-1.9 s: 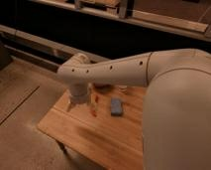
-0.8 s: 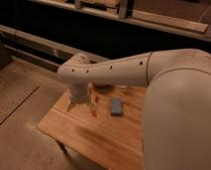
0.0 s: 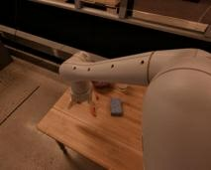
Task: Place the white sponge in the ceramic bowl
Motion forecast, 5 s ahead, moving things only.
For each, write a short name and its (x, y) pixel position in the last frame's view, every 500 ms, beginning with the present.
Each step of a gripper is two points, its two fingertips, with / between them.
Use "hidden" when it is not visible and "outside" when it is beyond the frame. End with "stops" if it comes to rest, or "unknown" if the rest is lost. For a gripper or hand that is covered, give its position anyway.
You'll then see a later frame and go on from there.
robot's right gripper: (72, 108)/(97, 107) (77, 105)/(102, 105) (89, 101)/(113, 103) (103, 99)/(127, 101) (106, 98)/(129, 97) (101, 100)/(124, 99) (106, 105)/(127, 105) (105, 106)/(127, 106) (102, 108)/(122, 106) (105, 109)/(125, 108) (108, 110)/(121, 109)

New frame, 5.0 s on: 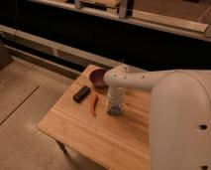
blue-grey sponge: (115, 107) (115, 107) (114, 107) (114, 107) (116, 101) (120, 90) (116, 84) (114, 80) (106, 77) (105, 79) (107, 77)
robot's right gripper: (108, 110)/(121, 109) (112, 110)/(116, 110) (112, 110)/(117, 110) (112, 110)/(116, 110) (115, 105)/(120, 105) (118, 92)/(123, 92) (114, 85)/(119, 85) (114, 83)/(119, 82) (105, 78)/(109, 76) (105, 79)/(109, 77) (107, 77)/(111, 75)

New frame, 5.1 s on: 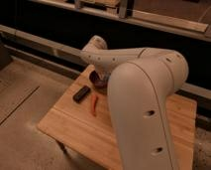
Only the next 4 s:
blue-grey sponge: (107, 76) (104, 77) (103, 79) stops
robot's right gripper: (106, 77)/(110, 75) (102, 77)/(106, 75) (101, 77)/(105, 75) (101, 78)/(105, 76) (98, 81)/(108, 74) (98, 81)/(109, 74) (98, 81)/(109, 74) (95, 79)/(110, 69) (96, 79)/(112, 68)

